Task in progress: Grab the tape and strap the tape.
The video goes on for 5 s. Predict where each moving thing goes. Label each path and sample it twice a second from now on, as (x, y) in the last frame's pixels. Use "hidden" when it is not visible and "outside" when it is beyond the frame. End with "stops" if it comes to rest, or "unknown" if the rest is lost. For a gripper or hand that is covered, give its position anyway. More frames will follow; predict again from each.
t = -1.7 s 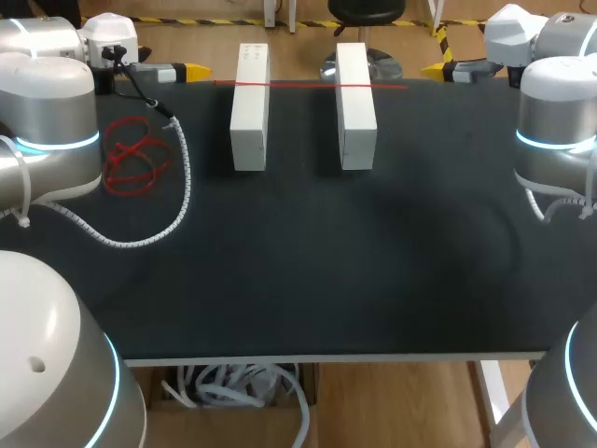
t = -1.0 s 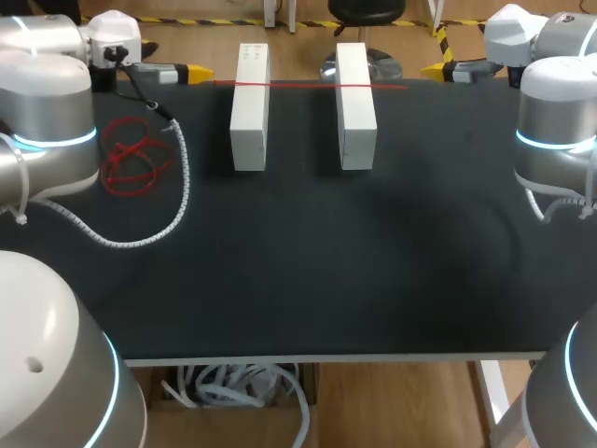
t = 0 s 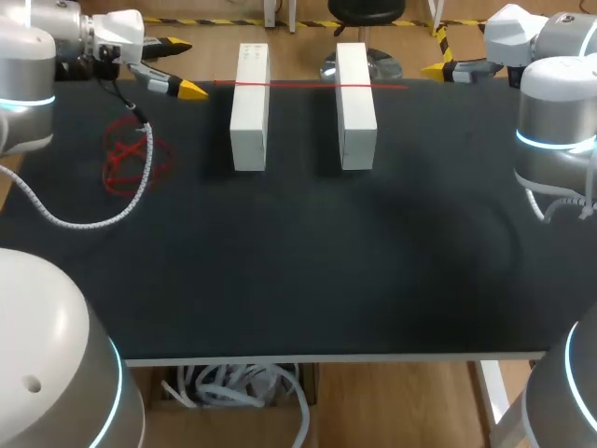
robot's left gripper: (198, 68) (210, 74) (217, 74) (220, 73) (216, 78) stops

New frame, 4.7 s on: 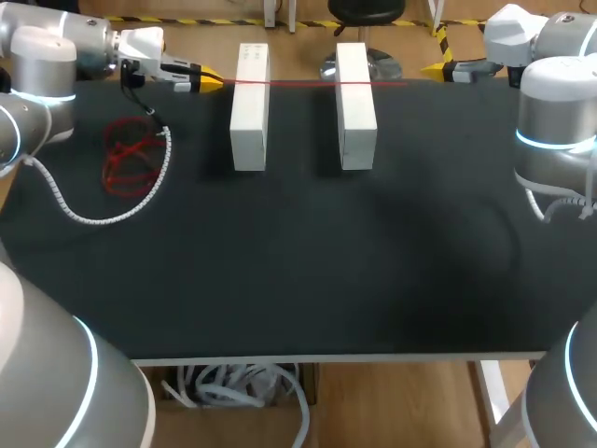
thin red strap: (310, 83) (310, 81) (310, 78) (310, 75) (312, 70) (314, 66) (317, 51) (321, 29) (326, 7) (373, 1) (373, 1)
robot's left gripper: (216, 80) (217, 76) (216, 66) (214, 47) (215, 24) (220, 28) (226, 48) (220, 16) outside outside outside

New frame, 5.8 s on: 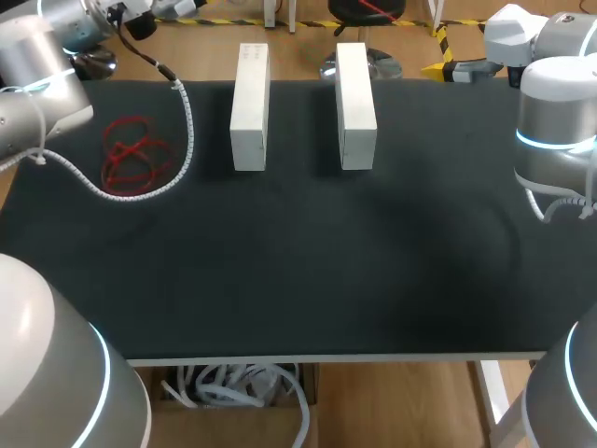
thin red strap: (362, 2) (362, 2) (362, 2) (364, 2) (370, 2) (396, 3) hidden hidden hidden hidden hidden
robot's right gripper: (452, 48) (452, 48) (452, 48) (452, 48) (452, 48) (452, 48) (452, 48) (452, 48) (452, 48) (444, 48) (453, 25)

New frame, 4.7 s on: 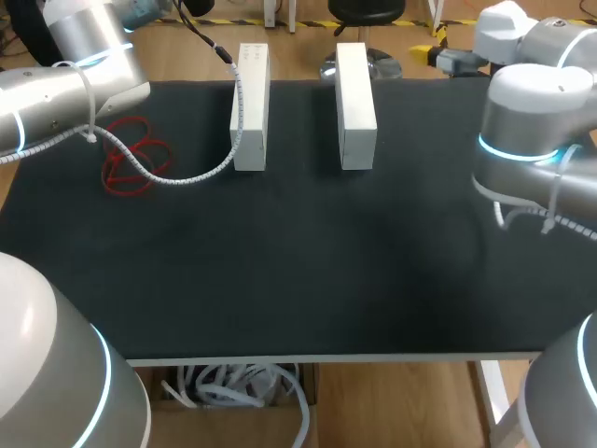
robot's right gripper: (446, 37) (455, 23) (449, 3) (451, 4) (438, 2) (429, 10) (435, 10) outside outside outside outside

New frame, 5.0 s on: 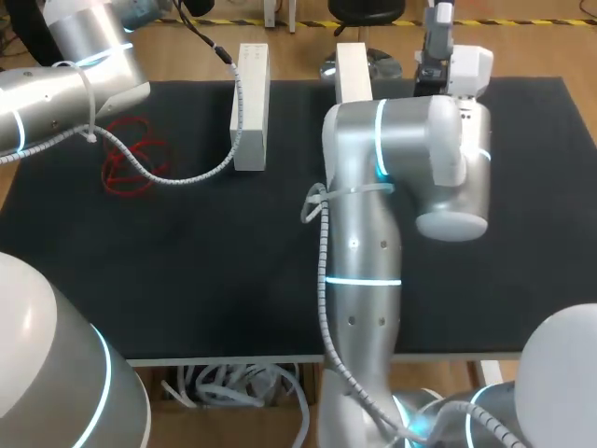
robot's right gripper: outside (444, 7) outside outside outside outside outside outside stops

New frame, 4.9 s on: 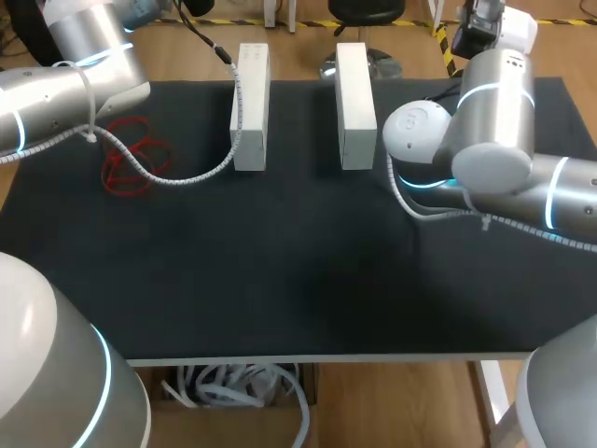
thin red strap: hidden hidden hidden hidden hidden hidden (409, 1) (407, 4) (404, 9) (403, 14) (403, 18)
robot's right gripper: outside outside outside outside outside outside outside (477, 2) (472, 5) (469, 9) (469, 9)

